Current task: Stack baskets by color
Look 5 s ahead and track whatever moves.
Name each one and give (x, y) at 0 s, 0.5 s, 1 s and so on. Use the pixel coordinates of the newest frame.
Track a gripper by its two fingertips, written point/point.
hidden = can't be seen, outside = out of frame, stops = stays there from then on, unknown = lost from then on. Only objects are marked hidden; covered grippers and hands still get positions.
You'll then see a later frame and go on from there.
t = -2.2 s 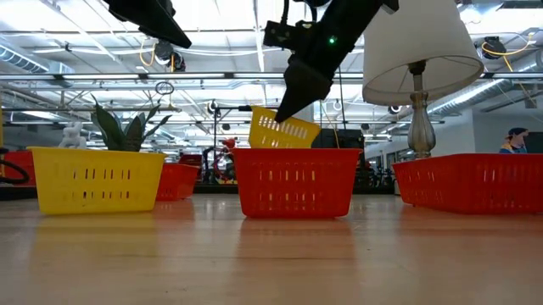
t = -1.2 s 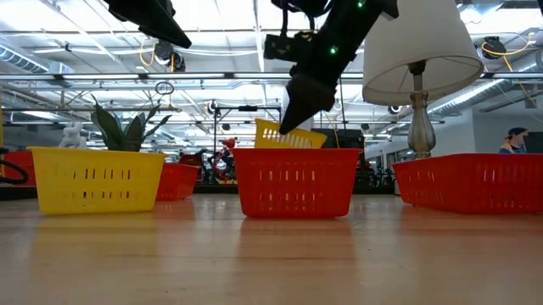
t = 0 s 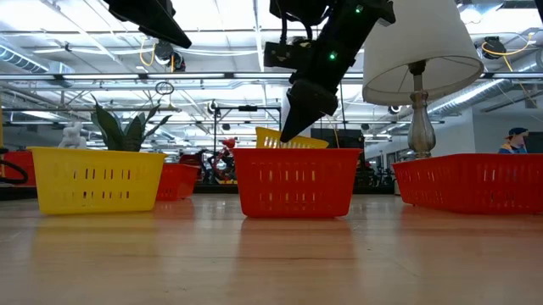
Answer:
robot's left gripper: (190, 46)/(183, 40) (190, 46)/(183, 40) (190, 46)/(182, 41) (186, 50)/(178, 45) (165, 79)/(161, 79) (134, 141)/(129, 146) (131, 146)/(125, 150) (124, 150)/(117, 155) (127, 150)/(122, 155) (129, 162)/(122, 169) (134, 172)/(128, 178)
robot's right gripper: (283, 145)/(283, 144) (280, 144)/(281, 142) (276, 134)/(279, 129) (296, 73)/(296, 73) (331, 9)/(328, 16) (348, 3)/(343, 12) stops

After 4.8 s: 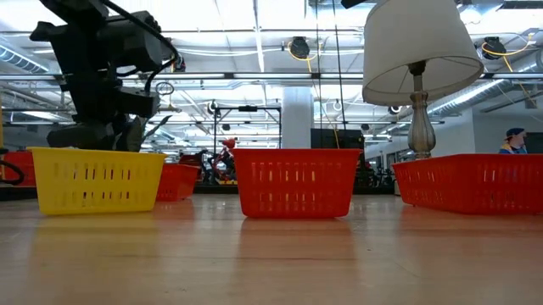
red plastic basket: (156, 181) (158, 178) (190, 130) (230, 46) (262, 3) (275, 1) (284, 16) (290, 50) (295, 107) (298, 119) (297, 140)
robot's left gripper: (127, 170)/(120, 178) (134, 174)/(133, 174) (164, 126)/(163, 127) (187, 41)/(186, 42) outside outside outside (244, 71)/(243, 71) (244, 118)/(242, 119) (247, 119)/(243, 121) (251, 119)/(242, 125)
robot's right gripper: (348, 4)/(342, 12) (348, 4)/(342, 12) (349, 5)/(343, 13) (392, 3)/(383, 13) outside outside outside outside outside outside outside

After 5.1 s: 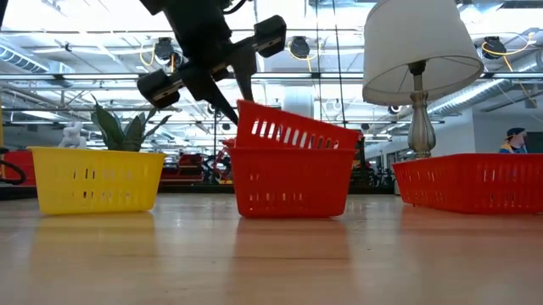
red plastic basket: (296, 146) (292, 166) (290, 175) stops
robot's left gripper: (255, 119)/(241, 126) (263, 119)/(240, 131) (262, 92)/(250, 98) (231, 76)/(230, 75) (207, 47)/(205, 47) (205, 37)/(202, 36) (206, 39)/(203, 37) (218, 23)/(217, 21) stops

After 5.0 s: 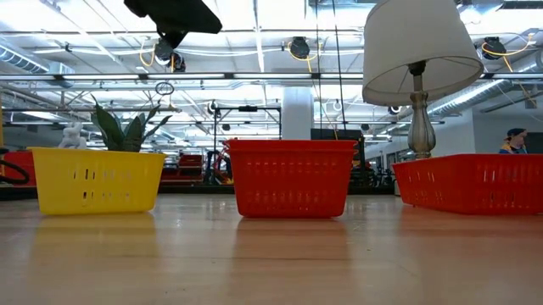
small black plastic basket: hidden hidden (525, 124) (461, 47) (390, 54) (319, 60) (285, 83) (280, 103) (275, 117) (274, 134) (274, 143)
robot's left gripper: (219, 27)/(218, 24) (220, 27)/(219, 25) (220, 27)/(219, 25) (216, 22)/(215, 20) (214, 19)/(212, 17) (214, 19)/(212, 18) (229, 43)/(227, 42) (231, 57)/(230, 56) stops
robot's right gripper: outside outside outside (487, 42)/(487, 42) (375, 49)/(375, 49) (323, 54)/(323, 54) (307, 84)/(307, 83) (304, 103)/(304, 103) (299, 119)/(299, 119) (300, 131)/(300, 131) (299, 139)/(299, 139)

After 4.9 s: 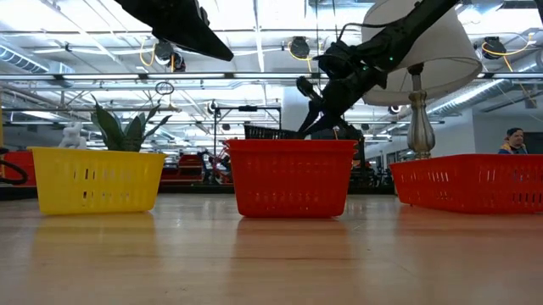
small black plastic basket: (273, 142) (275, 144) (278, 146) (283, 149) (283, 149) (283, 149) (282, 150) (280, 151) (283, 145) stops
robot's left gripper: (232, 57)/(231, 56) (233, 56)/(232, 56) (245, 69)/(246, 70) (265, 91)/(264, 98) (275, 137)/(272, 145) (269, 141)/(267, 145) (271, 140)/(270, 141) stops
robot's right gripper: (299, 137)/(299, 137) (299, 138)/(299, 138) (302, 141)/(302, 141) (306, 142)/(306, 142) (305, 142)/(305, 142) (304, 141)/(304, 141) (304, 141)/(303, 140) (298, 138)/(294, 133) (296, 112)/(291, 105) (304, 126)/(299, 119) (299, 126)/(296, 119)

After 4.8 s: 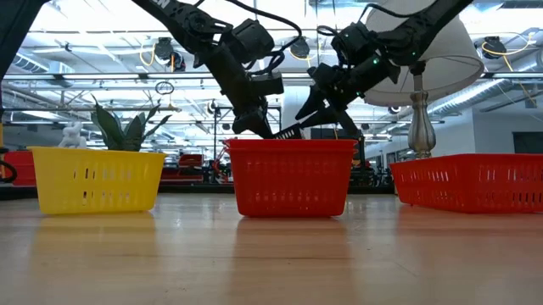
small black plastic basket: (281, 143) (279, 144) (277, 141) (277, 134) (278, 125) (277, 136) hidden hidden hidden hidden hidden
robot's left gripper: (273, 138)/(273, 138) (270, 137)/(270, 138) (268, 135)/(268, 135) (272, 121)/(272, 122) (271, 119)/(271, 119) (270, 139)/(270, 139) (269, 147)/(269, 149) (271, 147)/(271, 149) (274, 142)/(276, 147) (270, 122)/(274, 126) (267, 147)/(268, 149)
robot's right gripper: (299, 124)/(296, 117) (299, 128)/(297, 121) (303, 125)/(297, 111) (320, 89)/(319, 83) (331, 87)/(330, 88) (339, 85)/(340, 83) stops

